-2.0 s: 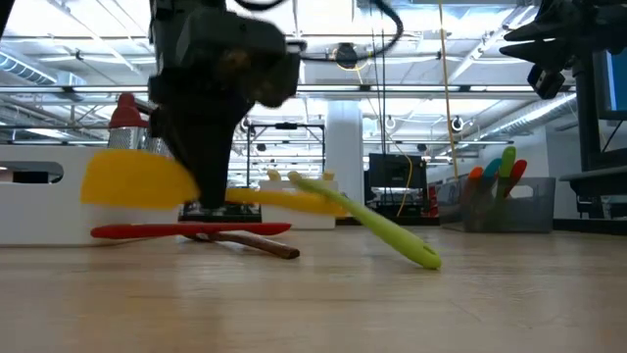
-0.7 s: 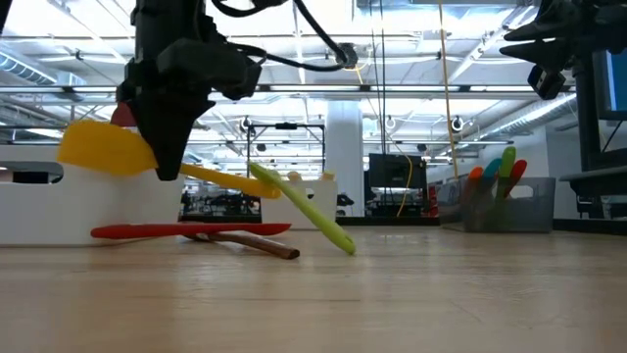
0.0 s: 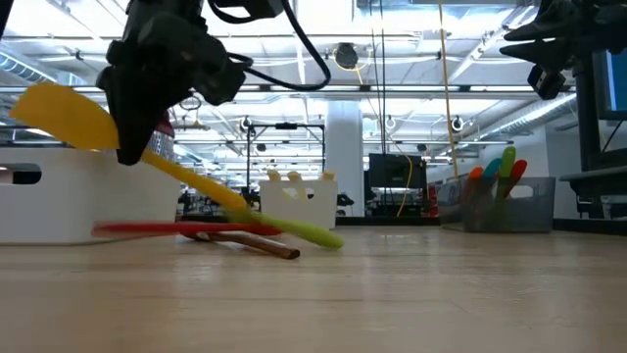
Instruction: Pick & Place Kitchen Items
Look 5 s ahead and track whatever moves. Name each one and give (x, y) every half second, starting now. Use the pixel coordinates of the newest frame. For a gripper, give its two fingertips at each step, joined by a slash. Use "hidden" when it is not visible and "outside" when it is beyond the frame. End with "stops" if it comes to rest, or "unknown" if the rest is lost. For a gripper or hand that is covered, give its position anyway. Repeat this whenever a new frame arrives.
yellow silicone spatula: (125, 146) (225, 95) (326, 43) (406, 3) (409, 8) (404, 13) (398, 20) (390, 29) stops
robot's left gripper: (123, 161)/(123, 161) (146, 91)/(146, 91) outside outside outside outside (401, 5)/(401, 5) (394, 14)/(394, 14) (393, 16)/(393, 16) (390, 15)/(390, 15) (390, 24)/(392, 19)
robot's right gripper: (503, 40)/(500, 50) (503, 40)/(500, 51) outside/(499, 6) outside outside outside/(451, 3) (433, 53)/(420, 58) (408, 78)/(394, 71) (379, 71)/(369, 64) (385, 77)/(383, 76) (391, 81)/(389, 80)

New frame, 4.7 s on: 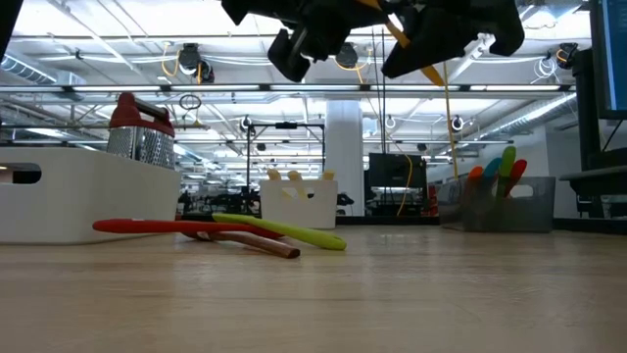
yellow silicone spatula: (394, 29) (393, 33) (392, 34) (396, 39) (427, 76) (452, 87) (467, 101) (482, 123) (490, 151) (487, 157) (482, 167)
robot's left gripper: (390, 16)/(390, 16) (390, 30)/(393, 24) (390, 39)/(395, 29) (380, 64)/(394, 32) (354, 51)/(366, 22) (345, 41)/(357, 15) (344, 40)/(356, 20) (350, 31)/(358, 12) (335, 12)/outside (295, 23)/(296, 2) (292, 28)/(292, 7)
robot's right gripper: (386, 76)/(384, 75) (394, 84)/(392, 83) (401, 91)/(400, 91) (409, 98)/(408, 98) (443, 122)/(443, 122) (472, 123)/(472, 123) (464, 103)/(464, 103) (484, 132)/(484, 132) (485, 158)/(486, 158) (481, 161)/(484, 163) (474, 147)/(487, 153)

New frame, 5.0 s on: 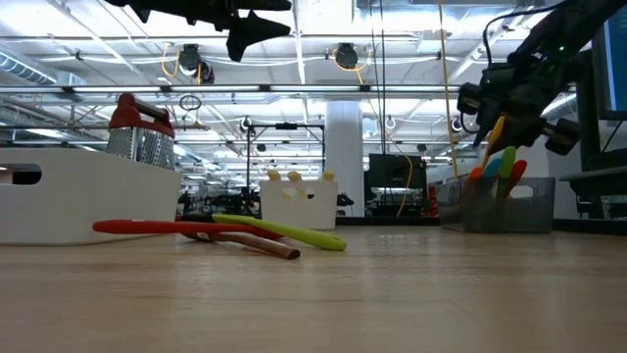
yellow silicone spatula: (482, 167) (480, 176) stops
robot's left gripper: (292, 28)/(292, 7) (293, 22)/outside (294, 15)/outside (295, 1)/outside outside outside (184, 10)/outside (158, 9)/outside (153, 12)/outside (150, 8)/outside (149, 7)/outside
robot's right gripper: (474, 147)/(487, 153) (487, 117)/(497, 121) (461, 59)/(464, 65) outside outside outside (320, 33)/(320, 33) (290, 125)/(290, 125) (276, 144)/(276, 144) (272, 140)/(283, 155) (278, 183)/(290, 191)

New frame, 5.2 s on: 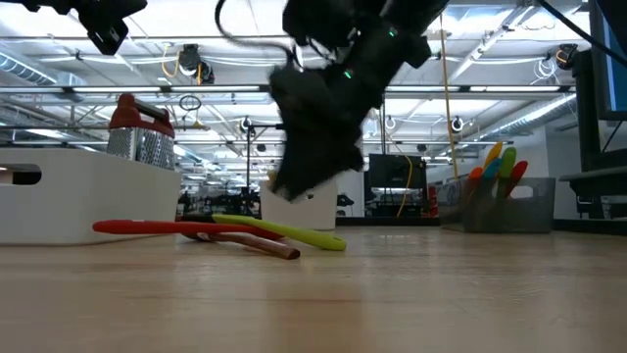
lime green silicone spoon: (279, 230) (281, 230) (284, 230) (289, 224) (283, 185) (237, 122) (215, 9) (218, 9) (221, 13) (224, 22) (226, 28)
red silicone spatula: (188, 227) (189, 228) (191, 228) (193, 229) (215, 231) (222, 231) stops
brown wooden spoon: (240, 241) (242, 241) (244, 241) (248, 243) (270, 244) stops
robot's left gripper: (149, 7)/outside (149, 7)/outside (145, 9)/outside (145, 9)/outside (145, 10)/outside (144, 11)/outside (159, 16)/outside (213, 7)/outside (222, 20)/outside (242, 38)/(245, 6) (245, 25)/(245, 23)
robot's right gripper: (275, 191)/(289, 199) (282, 228)/(297, 233) (291, 263)/(305, 263) (307, 259)/(311, 260) (295, 202)/(299, 204) (221, 132)/(225, 137) (204, 8)/(206, 15) outside (212, 12)/(214, 18) (216, 18)/(219, 24) (217, 24)/(219, 30)

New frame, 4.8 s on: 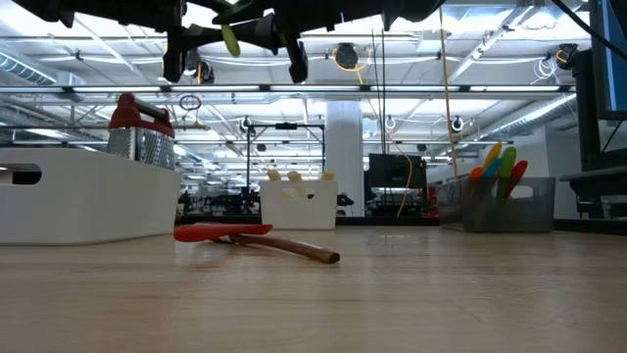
lime green silicone spoon: (225, 26) (226, 31) (204, 55) (140, 73) (55, 63) (57, 92) (69, 117) (59, 131) (54, 143) (65, 148) (69, 151)
robot's left gripper: (243, 32)/(245, 13) (245, 25)/(245, 24) (223, 42)/(223, 41) (174, 78)/(174, 77) (91, 89)/(93, 88) (86, 136)/(88, 136) (99, 158)/(102, 157) (78, 170)/(83, 169) (75, 177)/(97, 171) (101, 142)/(126, 128) (144, 83)/(157, 61)
robot's right gripper: (216, 22)/(219, 27) (214, 21)/(220, 33) (205, 30)/(220, 61) (207, 38)/(220, 69) (209, 21)/(216, 56) (211, 3)/(215, 42) outside/(216, 35) outside/(216, 32) outside/(212, 20) (219, 0)/(221, 41) outside/(220, 38)

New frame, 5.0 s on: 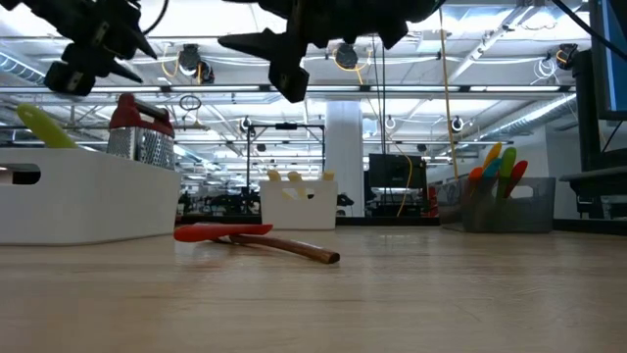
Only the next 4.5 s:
robot's left gripper: (144, 83)/(157, 61) (147, 43)/(146, 16) (118, 12)/outside (90, 0)/outside outside (87, 8)/outside (93, 13)/outside stops
robot's right gripper: outside/(220, 38) (218, 39)/(231, 76) (227, 75)/(248, 105) (232, 83)/(253, 109) (217, 55)/(235, 84) (239, 40)/(260, 63) (229, 135)/(259, 156) (222, 146)/(250, 167) (213, 160)/(239, 183) (236, 183)/(263, 203)

